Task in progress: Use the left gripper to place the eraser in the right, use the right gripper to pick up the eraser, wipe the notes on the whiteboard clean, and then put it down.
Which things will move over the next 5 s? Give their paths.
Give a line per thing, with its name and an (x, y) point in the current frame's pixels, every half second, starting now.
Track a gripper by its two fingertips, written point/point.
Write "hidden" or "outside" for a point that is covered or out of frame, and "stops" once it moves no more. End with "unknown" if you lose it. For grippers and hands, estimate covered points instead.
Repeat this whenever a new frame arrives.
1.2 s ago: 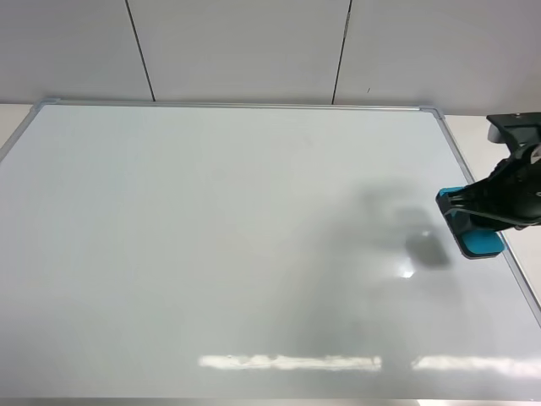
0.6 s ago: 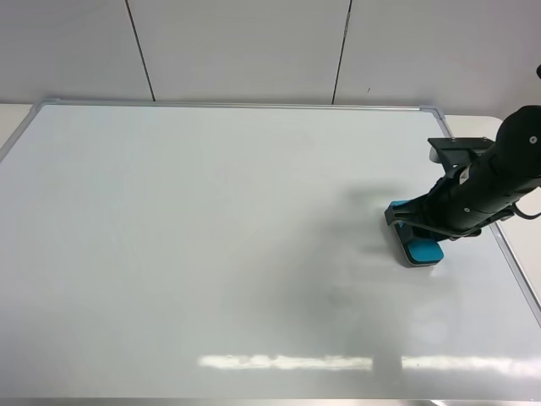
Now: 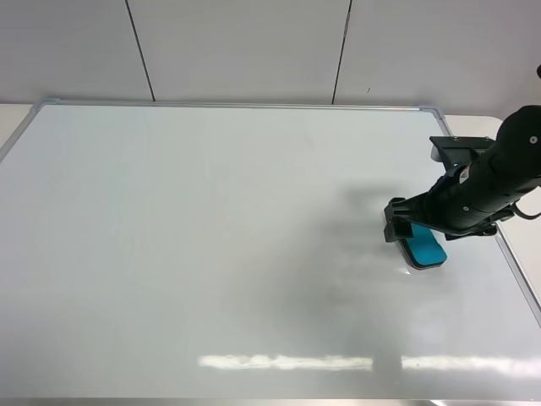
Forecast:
black right gripper: (391, 239)/(451, 238) (387, 238)/(455, 235) (395, 195)/(464, 195) outside outside outside outside outside outside outside outside

